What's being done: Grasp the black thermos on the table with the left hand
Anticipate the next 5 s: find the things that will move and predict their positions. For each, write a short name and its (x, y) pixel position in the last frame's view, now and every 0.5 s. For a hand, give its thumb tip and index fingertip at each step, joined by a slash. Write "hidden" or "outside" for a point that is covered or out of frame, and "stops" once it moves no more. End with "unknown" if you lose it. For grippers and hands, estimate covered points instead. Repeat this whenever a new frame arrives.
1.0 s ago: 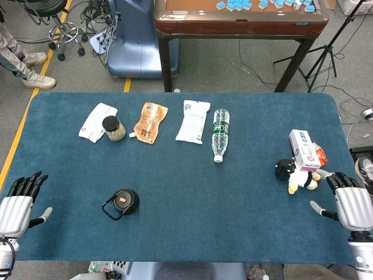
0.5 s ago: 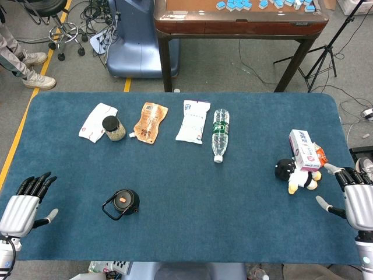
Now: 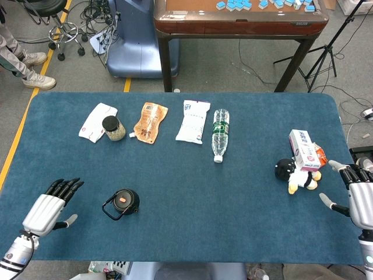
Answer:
left hand: (76, 216)/(83, 183) (95, 222)/(105, 199) (105, 224)/(113, 203) (109, 225)/(117, 207) (111, 225)/(119, 209) (112, 227)/(119, 211) (112, 228)/(119, 213) (114, 229)/(120, 214) (115, 231)/(121, 216) (117, 230)/(121, 216) (128, 226)/(123, 210)
right hand: (321, 194)/(330, 162) (321, 196)/(330, 163) (323, 197)/(332, 165) (325, 197)/(334, 165) (326, 198)/(336, 166) (328, 200)/(338, 167) (330, 201)/(340, 168) (330, 201)/(341, 169) (330, 201)/(341, 169) (332, 201)/(343, 169) (335, 199)/(347, 168)

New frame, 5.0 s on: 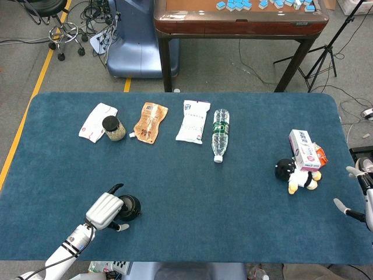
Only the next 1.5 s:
black thermos: (126, 208) (124, 204) (113, 191) (107, 187)
left hand: (128, 226)/(123, 210) (133, 211)/(121, 201) (121, 189)/(109, 186) (113, 183)/(103, 182)
right hand: (335, 199)/(347, 168) (333, 195)/(344, 164) (330, 194)/(341, 162) (330, 195)/(340, 163)

